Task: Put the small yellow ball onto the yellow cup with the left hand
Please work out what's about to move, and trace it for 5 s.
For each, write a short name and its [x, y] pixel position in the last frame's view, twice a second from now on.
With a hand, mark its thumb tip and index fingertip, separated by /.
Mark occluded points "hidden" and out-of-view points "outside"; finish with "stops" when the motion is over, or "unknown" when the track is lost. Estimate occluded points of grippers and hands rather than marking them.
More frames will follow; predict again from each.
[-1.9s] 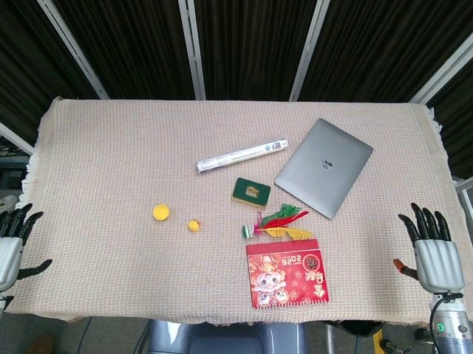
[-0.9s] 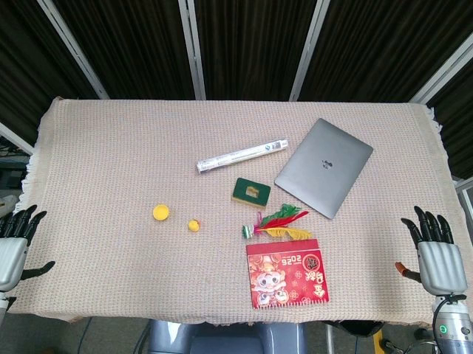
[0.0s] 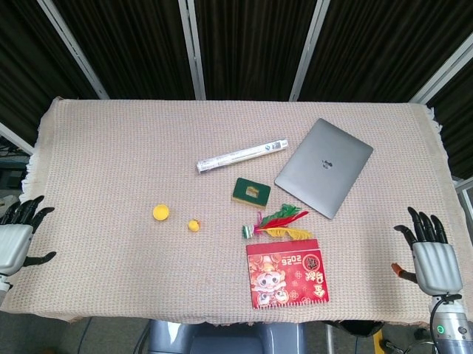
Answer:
left robot hand: [55, 253]/[54, 209] [79, 234]/[75, 203] [117, 232]/[117, 206] [139, 235]/[140, 211] [152, 237]/[153, 215] [162, 237]/[163, 218] [173, 234]/[174, 216] [177, 234]/[178, 217] [181, 233]/[183, 218] [187, 234]/[189, 219] [192, 235]/[194, 221]

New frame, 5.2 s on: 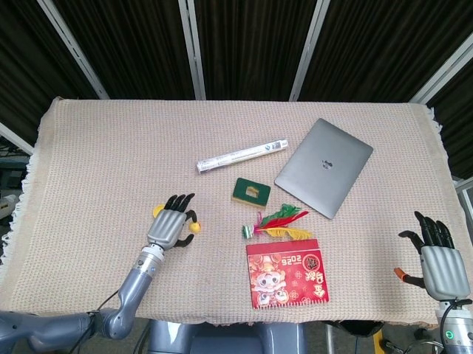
small yellow ball: [195, 227] [194, 227] [195, 229] [196, 228] [197, 228] [194, 225] [181, 214] [161, 211] [150, 214] [146, 216] [151, 210]
left robot hand: [193, 235]/[195, 222] [191, 233]/[193, 221] [193, 234]/[195, 222] [195, 234]/[197, 221] [195, 233]/[198, 221] [193, 231]/[195, 219] [180, 220]/[182, 208] [160, 217]/[162, 204] [150, 220]/[151, 208] [146, 222]/[146, 209] [152, 216]/[152, 204]

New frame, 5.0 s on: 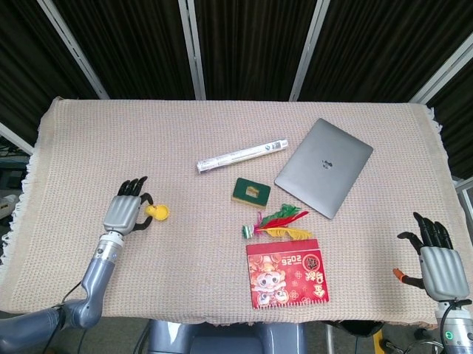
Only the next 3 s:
small yellow ball: [151, 210] [159, 213] stops
left robot hand: [152, 216]/[152, 204] [160, 219]/[160, 206] [163, 219]/[163, 206] [163, 222]/[162, 206] [137, 231]/[135, 206] [106, 243]/[102, 206] [75, 254]/[69, 206]

